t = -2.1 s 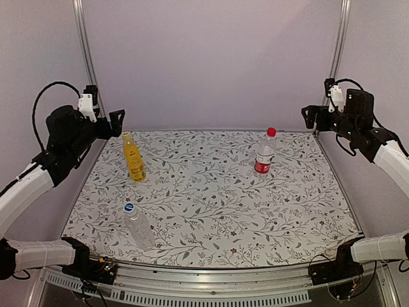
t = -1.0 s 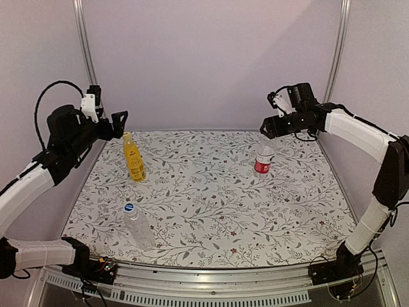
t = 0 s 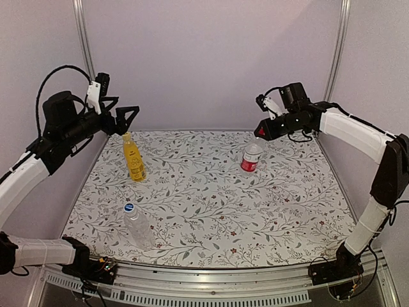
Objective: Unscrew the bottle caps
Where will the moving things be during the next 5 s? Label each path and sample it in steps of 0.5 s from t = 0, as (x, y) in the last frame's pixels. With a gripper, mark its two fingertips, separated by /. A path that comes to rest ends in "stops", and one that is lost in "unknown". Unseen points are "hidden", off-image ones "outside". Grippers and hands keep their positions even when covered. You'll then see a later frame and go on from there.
clear bottle with red label: (253, 153) (201, 146) (198, 142) (198, 141) (198, 141) (198, 139) (197, 134) (197, 134) (197, 134) (197, 136) (199, 145)
red bottle cap: (261, 132) (222, 119) (219, 115) (220, 114) (219, 115) (216, 112) (213, 106) (213, 105) (213, 105) (213, 107) (213, 111)
robot's left gripper: (119, 100)/(139, 109) (177, 122)/(191, 143) (191, 139)/(199, 157) (193, 140)/(201, 157) (195, 144)/(199, 154) (194, 141)/(200, 150) (192, 137)/(199, 145) (193, 137)/(199, 145) (193, 138)/(199, 146) (193, 139)/(199, 146) (202, 151)/(203, 159)
robot's right gripper: (256, 133)/(261, 132) (217, 123)/(220, 120) (213, 119)/(215, 116) (214, 119)/(215, 116) (212, 119)/(217, 112) (213, 100)/(224, 100) (210, 98)/(218, 99) (208, 102)/(216, 103) (208, 103)/(215, 103) (208, 103)/(214, 103) (210, 110)/(209, 107)

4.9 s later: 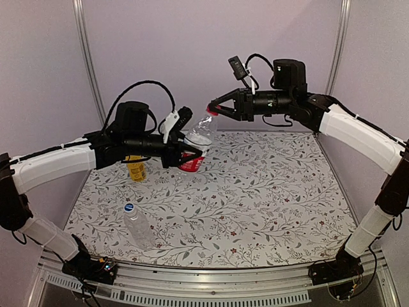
clear bottle with red label: (199, 142) (199, 153) (199, 138) (197, 129) (195, 128) (195, 128) (196, 134) (202, 156) (201, 146) (198, 135) (195, 131)
red bottle cap: (213, 109) (213, 114) (210, 102) (207, 96) (205, 95) (205, 96) (206, 99) (210, 114) (209, 107) (206, 101) (203, 99)
robot's left gripper: (198, 146)/(202, 154) (203, 159)/(201, 167) (198, 141)/(203, 149) (193, 134)/(200, 141) (191, 133)/(199, 139) (191, 133)/(199, 140) (196, 140)/(203, 148) (206, 163)/(204, 171) (205, 155)/(205, 163) (196, 141)/(203, 148) (192, 138)/(200, 144)
robot's right gripper: (209, 108)/(210, 106) (213, 122)/(205, 110) (210, 93)/(218, 84) (199, 85)/(214, 86) (196, 90)/(206, 90) (197, 91)/(203, 92) (198, 98)/(201, 96) (205, 114)/(202, 109) (207, 116)/(204, 100) (204, 83)/(217, 80) (197, 83)/(215, 83)

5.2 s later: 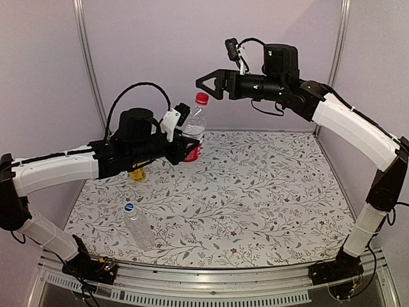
clear bottle with red label: (194, 129) (194, 129) (193, 130) (195, 133) (200, 145) (202, 155) (202, 154) (201, 152) (201, 151) (201, 150) (201, 147)
red bottle cap: (202, 98) (201, 98) (201, 98) (202, 99) (207, 106) (211, 112) (211, 112) (211, 109) stops
robot's left gripper: (190, 137)/(198, 143) (189, 136)/(197, 142) (188, 135)/(196, 141) (191, 138)/(199, 145) (206, 153)/(208, 162) (206, 162)/(204, 170) (205, 160)/(203, 168) (204, 157)/(204, 165) (204, 156)/(204, 164) stops
robot's right gripper: (197, 83)/(214, 83) (191, 95)/(203, 94) (192, 95)/(201, 94) (194, 96)/(199, 95) (203, 106)/(201, 101) (209, 112)/(205, 107) (208, 112)/(204, 107) (206, 109)/(204, 104) (206, 108)/(204, 104) (206, 108)/(204, 101) (207, 112)/(206, 99)

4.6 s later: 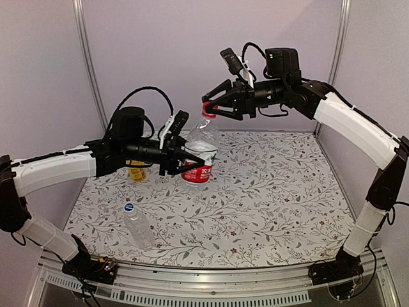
clear bottle with red label: (201, 150) (201, 146) (198, 137) (194, 130) (191, 130) (190, 130) (190, 130) (190, 131) (200, 143) (203, 156) (201, 155)
red bottle cap: (210, 108) (210, 106) (206, 99) (202, 97) (200, 97) (200, 98) (201, 98) (201, 98) (210, 104) (216, 112) (234, 102)
robot's left gripper: (204, 155)/(204, 163) (203, 152)/(204, 159) (198, 143)/(202, 150) (190, 137)/(197, 143) (187, 136)/(195, 143) (186, 136)/(194, 142) (186, 136)/(193, 142) (186, 137)/(193, 143) (200, 148)/(205, 156) (207, 162)/(206, 172) (206, 163)/(204, 173)
robot's right gripper: (207, 108)/(204, 101) (207, 112)/(206, 99) (208, 99)/(216, 89) (201, 78)/(217, 78) (192, 91)/(205, 91) (191, 93)/(202, 92) (191, 97)/(200, 96) (192, 97)/(198, 96) (203, 105)/(205, 101) (212, 114)/(209, 109) (229, 98)/(228, 94)

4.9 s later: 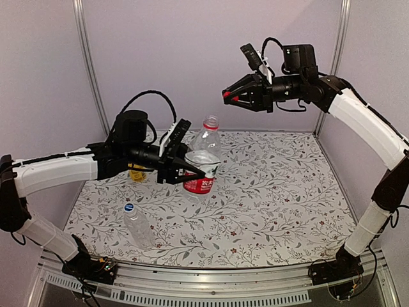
clear bottle with red label: (203, 159) (190, 134) (188, 130) (187, 127) (188, 130) (190, 133) (195, 140) (196, 142) (204, 138) (226, 141) (252, 146)
red bottle cap: (231, 97) (256, 139) (250, 172) (243, 202) (241, 205) (239, 207) stops
robot's left gripper: (206, 165)/(204, 174) (191, 138)/(194, 148) (184, 131)/(190, 139) (185, 132)/(191, 141) (186, 132)/(191, 141) (188, 136)/(194, 144) (195, 146)/(200, 156) (194, 145)/(200, 155) (189, 138)/(203, 159) (181, 128)/(198, 149) (181, 129)/(198, 150)
robot's right gripper: (225, 100)/(224, 95) (247, 139)/(251, 137) (249, 181)/(254, 179) (238, 202)/(243, 199) (233, 207)/(241, 202) (222, 171)/(241, 159) (205, 92)/(223, 81) (199, 115)/(206, 110) (203, 113)/(207, 110) (261, 118)/(267, 116) (272, 128)/(278, 127)

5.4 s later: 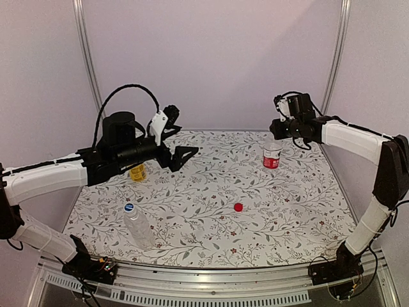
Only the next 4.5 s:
yellow juice bottle: (134, 159) (134, 159) (134, 159) (134, 159) (134, 159) (134, 159) (134, 159) (134, 159) (160, 152) (194, 140)
robot's left gripper: (181, 130)/(198, 150) (180, 129)/(198, 150) (180, 129)/(198, 150) (180, 129)/(198, 150) (178, 130)/(196, 150) (146, 107)/(168, 116) (113, 129)/(132, 132) (120, 136)/(132, 137) (130, 136)/(135, 136) (177, 111)/(180, 113)
robot's right gripper: (272, 128)/(278, 127) (271, 128)/(279, 127) (270, 132)/(281, 130) (269, 130)/(284, 128) (269, 124)/(291, 122) (266, 112)/(290, 107) (255, 109)/(278, 102) (254, 116)/(277, 108) (251, 117)/(273, 109) (217, 131)/(226, 111)

